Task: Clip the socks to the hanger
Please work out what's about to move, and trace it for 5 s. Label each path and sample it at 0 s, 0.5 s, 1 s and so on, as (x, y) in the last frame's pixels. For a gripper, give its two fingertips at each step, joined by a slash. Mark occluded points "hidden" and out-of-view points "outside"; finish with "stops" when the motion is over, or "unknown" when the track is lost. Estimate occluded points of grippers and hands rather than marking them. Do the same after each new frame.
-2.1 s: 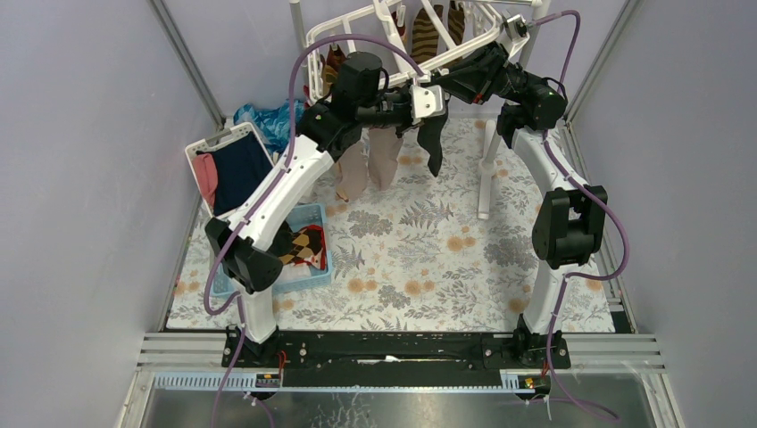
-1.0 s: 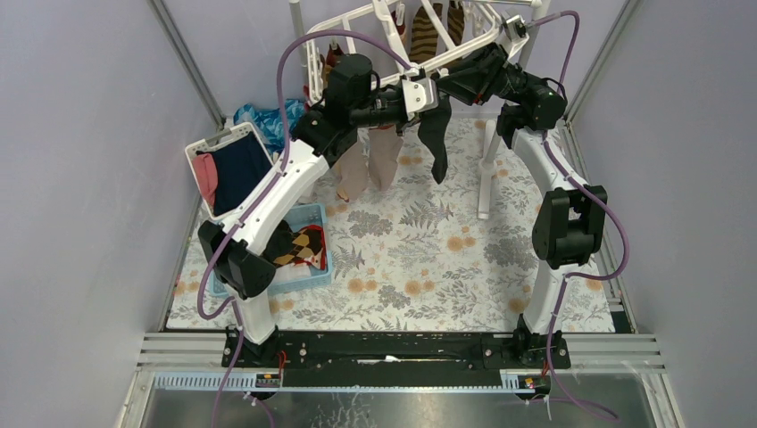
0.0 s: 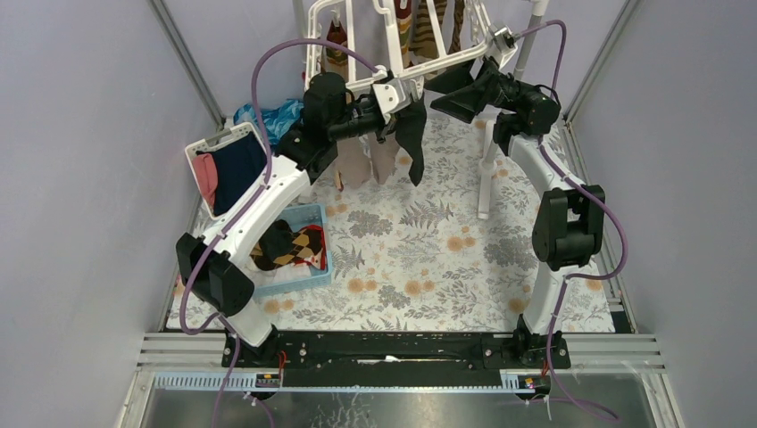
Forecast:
black sock: (412, 138) (407, 189) (411, 199) (412, 202) (412, 202) (412, 202) (412, 203) (420, 229) (419, 252) (410, 244) (412, 246)
white plastic clip hanger: (397, 24) (396, 24) (395, 26) (403, 34) stops
robot's left gripper: (415, 109)/(415, 110) (409, 110)/(412, 114) (400, 138)/(402, 143) (410, 202)/(414, 209) (421, 205)/(438, 211) (418, 204)/(433, 202) (423, 204)/(424, 204) (433, 233)/(433, 233) (406, 243)/(406, 243) (402, 235)/(402, 235) (408, 237)/(408, 237)
robot's right gripper: (430, 103)/(423, 84) (429, 106)/(423, 87) (429, 118)/(423, 99) (444, 161)/(442, 148) (473, 187)/(474, 177) (479, 187)/(479, 180) (481, 189)/(480, 181) (489, 179)/(489, 164) (489, 114)/(490, 99) (444, 224)/(448, 190) (426, 252)/(424, 222)

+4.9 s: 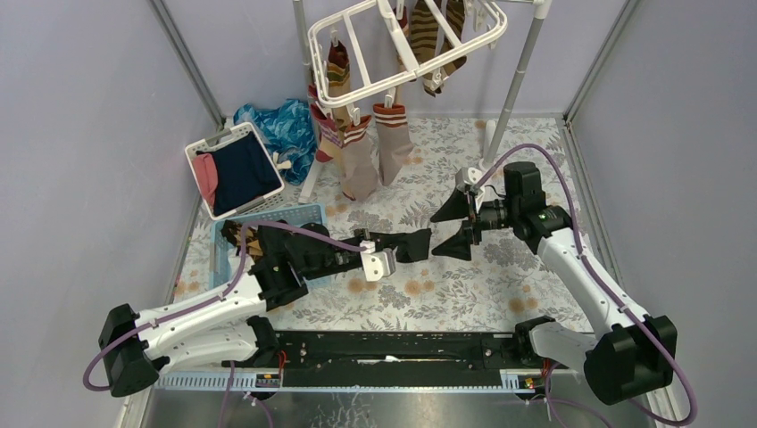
black sock: (412, 245) (415, 250) (421, 248) (427, 254) (428, 261) (428, 262) (427, 264) (413, 270) (406, 265) (409, 259) (414, 258)
robot's left gripper: (407, 238)/(407, 238) (408, 237)/(408, 237) (403, 233)/(403, 234) (400, 226)/(410, 260) (425, 241)/(427, 262) (429, 253)/(430, 260) (428, 257)/(428, 258) (417, 268)/(417, 268) (406, 248)/(406, 248) (409, 244)/(409, 244) (398, 219)/(408, 249)
robot's right gripper: (431, 252)/(430, 221) (421, 248)/(419, 234) (424, 237)/(424, 235) (431, 255)/(431, 253) (431, 257)/(431, 256) (431, 257)/(431, 256) (432, 257)/(431, 256) (437, 273)/(432, 241) (433, 273)/(427, 243) (429, 262)/(423, 248) (431, 245)/(431, 245)

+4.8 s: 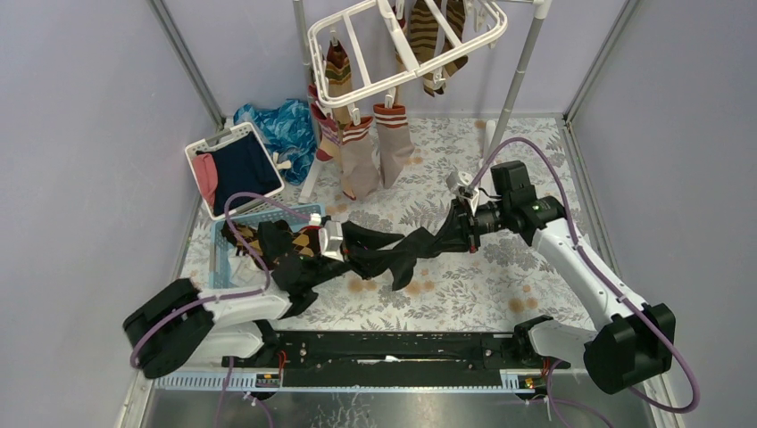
black sock: (410, 255) (422, 263) (429, 267) (427, 265) (426, 261) (427, 258) (427, 240) (430, 217) (434, 209) (434, 203) (444, 188)
robot's left gripper: (403, 235)/(408, 248) (400, 213)/(411, 250) (424, 227)/(429, 252) (431, 239)/(432, 250) (432, 244)/(432, 253) (435, 248)/(435, 248) (426, 212)/(426, 212) (428, 194)/(428, 194) (433, 191)/(433, 191) (432, 189)/(433, 190) (408, 133)/(435, 168)
robot's right gripper: (427, 250)/(427, 250) (440, 249)/(440, 249) (441, 250)/(441, 250) (441, 250)/(441, 250) (440, 250)/(440, 250) (441, 254)/(439, 246) (459, 190)/(466, 151) (450, 200)/(451, 163) (444, 197)/(441, 169) (443, 183)/(443, 182) (456, 163)/(456, 163)

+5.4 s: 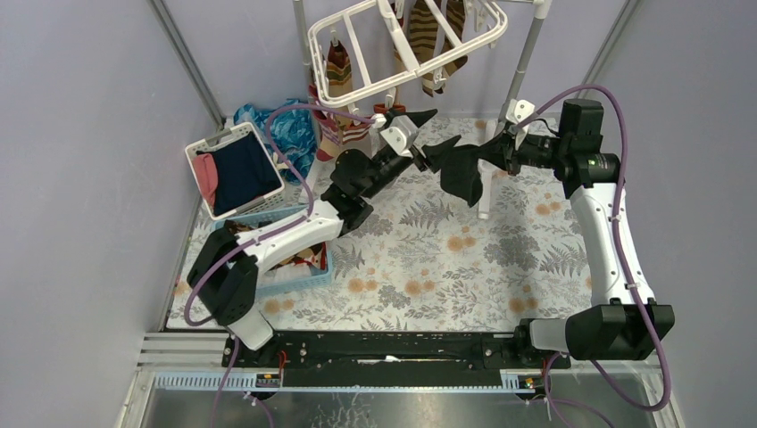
black sock: (462, 174) (460, 173) (458, 173) (457, 174) (457, 175) (457, 176) (452, 163) (448, 149) (442, 137) (432, 134) (425, 133)
robot's left gripper: (433, 109)/(456, 131) (421, 83)/(450, 99) (423, 73)/(450, 87) (419, 64)/(446, 77) (421, 64)/(447, 75) (425, 62)/(443, 71) (430, 66)/(440, 72) (423, 64)/(430, 67) (415, 62)/(420, 64) stops
robot's right gripper: (473, 152)/(474, 151) (473, 149)/(474, 149) (472, 150)/(472, 150) (472, 151)/(472, 151) (471, 154)/(471, 153) (471, 154)/(471, 154) (471, 154)/(471, 154) (464, 133)/(465, 133) (449, 111)/(449, 111) (439, 107)/(439, 106) (435, 106)/(435, 106)

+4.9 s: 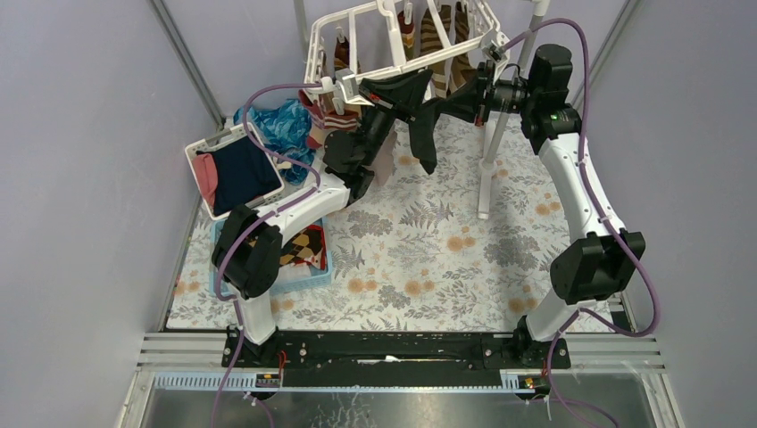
black sock: (425, 134) (427, 131) (430, 129) (432, 126) (434, 122) (422, 119) (419, 121) (447, 120) (432, 114) (435, 119) (439, 122)
robot's left gripper: (416, 63)/(420, 65) (415, 63)/(418, 64) (413, 63)/(417, 64) (415, 64)/(419, 65) (414, 63)/(421, 66) (407, 72)/(424, 80) (382, 107)/(401, 119) (319, 184)/(347, 199) (292, 223)/(302, 221) (255, 246)/(266, 235) (263, 241)/(263, 241)
robot's right gripper: (435, 107)/(435, 106) (435, 105)/(435, 104) (441, 101)/(441, 101) (442, 96)/(442, 96) (445, 94)/(445, 94) (443, 100)/(446, 92) (452, 140)/(463, 116) (458, 230)/(467, 196) (459, 247)/(466, 215) (460, 252)/(466, 221) (461, 254)/(466, 222)

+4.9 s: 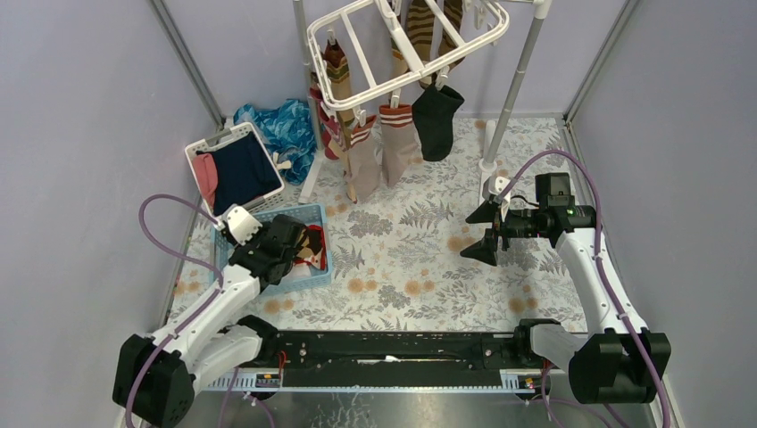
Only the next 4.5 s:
black sock: hidden hidden (352, 214) (375, 221) (397, 228) (414, 233) (420, 245) (426, 256) (431, 265) (431, 266)
robot's left gripper: (259, 244)/(262, 241) (273, 220)/(273, 220) (343, 194)/(343, 194) (417, 222)/(417, 222) (412, 212)/(412, 212) (414, 211)/(414, 211) (386, 239)/(395, 242) (388, 241)/(407, 279) (410, 233)/(421, 260) (425, 248)/(428, 255)
robot's right gripper: (461, 253)/(466, 222) (460, 255)/(465, 222) (455, 263)/(449, 221) (444, 255)/(436, 214) (440, 252)/(436, 218) (434, 229)/(434, 226) (437, 237)/(437, 237) (439, 256)/(439, 256) stops

